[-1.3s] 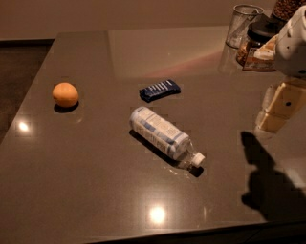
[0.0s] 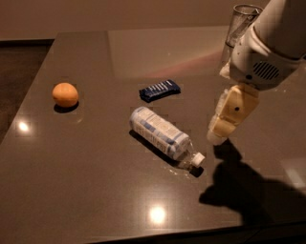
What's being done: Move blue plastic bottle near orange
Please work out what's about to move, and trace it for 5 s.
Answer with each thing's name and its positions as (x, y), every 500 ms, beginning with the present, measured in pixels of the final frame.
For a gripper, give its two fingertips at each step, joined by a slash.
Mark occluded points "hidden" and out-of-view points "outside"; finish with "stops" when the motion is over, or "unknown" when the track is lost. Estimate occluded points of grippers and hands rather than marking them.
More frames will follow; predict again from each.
clear plastic bottle with blue and white label: (164, 136) (164, 136) (164, 136) (164, 136) (164, 135) (148, 126) (129, 117) (113, 113) (105, 116) (99, 117) (96, 117)
robot gripper: (215, 141)/(214, 122) (187, 158)/(192, 133) (176, 162)/(183, 137) (173, 159)/(180, 138) (170, 156)/(178, 138) (158, 145)/(166, 128) (141, 136)/(148, 119) (124, 131)/(131, 115) (115, 132)/(122, 117) (108, 132)/(115, 117) (104, 132)/(113, 114)

